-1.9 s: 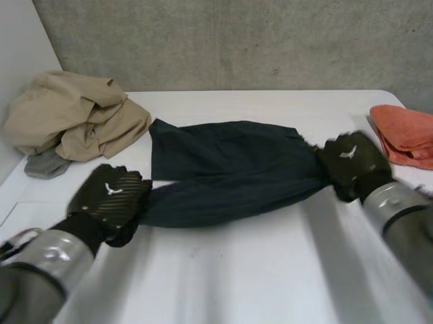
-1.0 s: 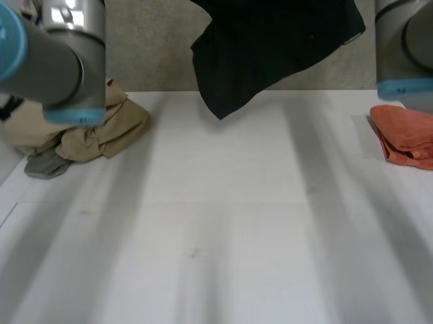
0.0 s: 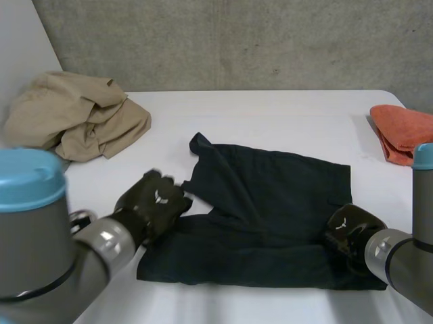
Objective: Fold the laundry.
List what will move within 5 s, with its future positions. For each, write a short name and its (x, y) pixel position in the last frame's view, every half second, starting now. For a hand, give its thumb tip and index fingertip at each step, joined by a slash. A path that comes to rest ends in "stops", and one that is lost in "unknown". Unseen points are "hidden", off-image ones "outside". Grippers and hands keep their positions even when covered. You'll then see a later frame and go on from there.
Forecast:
dark navy shorts: (260, 223) (260, 223) (257, 221) (253, 223) (256, 213) (265, 186) (270, 180) (268, 178) (260, 186) (256, 190) (256, 192)
left robot hand: (169, 226)/(190, 201) (191, 189)/(205, 164) (177, 180)/(187, 159) (158, 217)/(183, 163) (177, 257)/(204, 209) (202, 160)/(217, 133) (218, 134)/(235, 85) (208, 166)/(232, 108) (193, 162)/(211, 95) (213, 168)/(232, 103) (225, 208)/(238, 154)
right robot hand: (336, 258)/(324, 240) (335, 258)/(317, 238) (336, 258)/(318, 236) (335, 259)/(315, 236) (336, 234)/(318, 210) (334, 174)/(318, 154) (343, 152)/(327, 104) (356, 188)/(345, 159) (260, 204)/(244, 179) (257, 194)/(240, 148) (298, 200)/(282, 150)

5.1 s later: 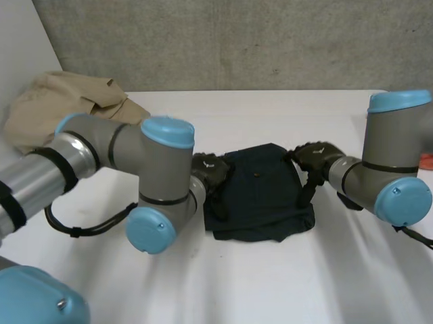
dark navy shorts: (256, 193) (256, 193) (256, 174) (365, 137) (411, 129) stops
khaki shorts: (77, 116) (77, 116) (77, 116) (77, 116) (77, 116) (77, 116) (81, 114) (145, 150) (225, 199) (226, 197) (230, 191)
left robot hand: (223, 218)/(233, 167) (260, 162)/(311, 78) (261, 180)/(327, 97) (265, 170)/(328, 84) (267, 168)/(328, 80) (163, 101)/(179, 30) (84, 82)/(80, 37) (136, 143)/(153, 94) (207, 217)/(238, 151) (178, 261)/(197, 205) (206, 223)/(219, 187)
right robot hand: (302, 205)/(285, 157) (276, 248)/(250, 194) (272, 192)/(260, 165) outside outside (332, 99)/(306, 26) (318, 152)/(289, 85) (321, 185)/(293, 121) (334, 192)/(311, 126) (330, 229)/(303, 167) (344, 223)/(320, 164)

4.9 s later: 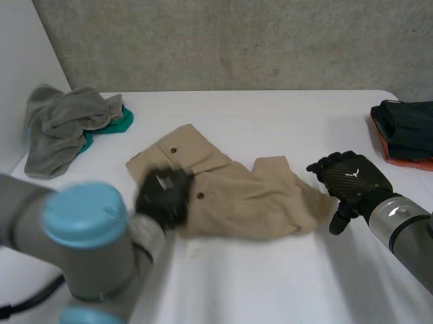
khaki shorts: (227, 189) (241, 201) (247, 181) (247, 139) (247, 98) (238, 108) (223, 159) (213, 194) (213, 194) (213, 195) (220, 206)
left robot hand: (180, 221)/(190, 189) (308, 230)/(334, 178) outside outside outside outside outside (143, 126)/(153, 61) (144, 233)/(161, 178) (150, 283)/(166, 240) (150, 301)/(165, 263)
right robot hand: (334, 232)/(308, 169) (385, 191)/(368, 145) outside outside outside outside outside (305, 132)/(288, 72) (321, 208)/(290, 166) (313, 219)/(294, 196) (327, 238)/(304, 216)

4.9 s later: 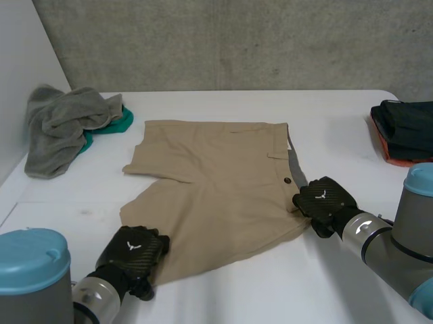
khaki shorts: (214, 196) (242, 244) (245, 227) (248, 210) (265, 197) (245, 196) (245, 203) (244, 206) (242, 202) (267, 159) (391, 54)
left robot hand: (150, 296)/(166, 252) (150, 323)/(164, 306) (166, 269)/(183, 235) (182, 216)/(203, 164) (196, 168)/(219, 97) (187, 156)/(206, 76) (231, 158)/(249, 88) (211, 211)/(220, 154) (247, 152)/(295, 69) (259, 171)/(318, 81) (254, 148)/(313, 57)
right robot hand: (315, 224)/(296, 203) (372, 296)/(336, 269) (364, 266)/(337, 241) (357, 237)/(338, 213) (371, 200)/(359, 177) (220, 233)/(195, 213) (296, 182)/(283, 117) (303, 209)/(284, 155) (267, 249)/(240, 194) (289, 176)/(282, 149) (414, 64)/(413, 37)

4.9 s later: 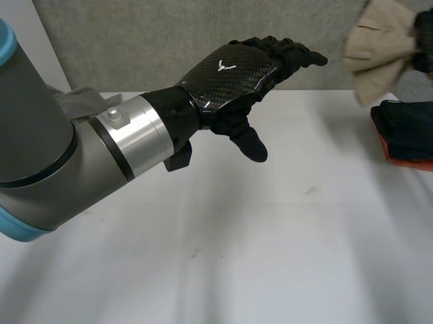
khaki shorts: (389, 49) (398, 73) (407, 98) (414, 117) stops
grey towel: (66, 128) (66, 128) (66, 128) (66, 128) (82, 136) (160, 175) (237, 214) (279, 236) (265, 231) (252, 227) (228, 206)
left robot hand: (262, 159)/(325, 61) (220, 103)/(264, 39) (178, 48)/(202, 18) (127, 28)/(134, 17) (72, 132)/(74, 88) (125, 163)/(136, 108) (178, 194)/(197, 128) (212, 211)/(234, 144) (216, 207)/(236, 154) (221, 203)/(237, 163) (187, 181)/(201, 148)
right robot hand: (414, 64)/(413, 37) outside outside outside (339, 203)/(315, 144) (348, 211)/(321, 149) (356, 219)/(328, 155) (348, 213)/(321, 155) (314, 186)/(292, 147) (280, 159)/(263, 138) (268, 145)/(252, 105)

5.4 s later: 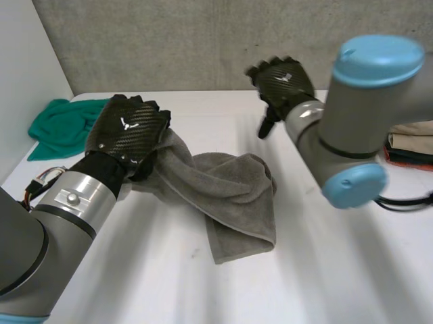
grey towel: (206, 186) (215, 174) (223, 163) (235, 109) (238, 103) (239, 150) (241, 170) (243, 179) (244, 200) (244, 194) (244, 194)
left robot hand: (153, 159)/(165, 132) (144, 153)/(152, 127) (136, 147)/(139, 123) (128, 73)/(133, 52) (133, 95)/(142, 73) (129, 172)/(140, 148) (119, 197)/(131, 173) (115, 198)/(127, 176) (115, 190)/(126, 170) (133, 181)/(147, 129) (134, 184)/(146, 126)
right robot hand: (262, 136)/(247, 73) (304, 129)/(290, 84) (346, 121)/(334, 95) (364, 61)/(355, 43) (346, 94)/(337, 73) (337, 174)/(327, 152) (355, 197)/(343, 175) (369, 189)/(358, 167) (369, 164)/(358, 147) (353, 157)/(338, 121) (375, 215)/(355, 179)

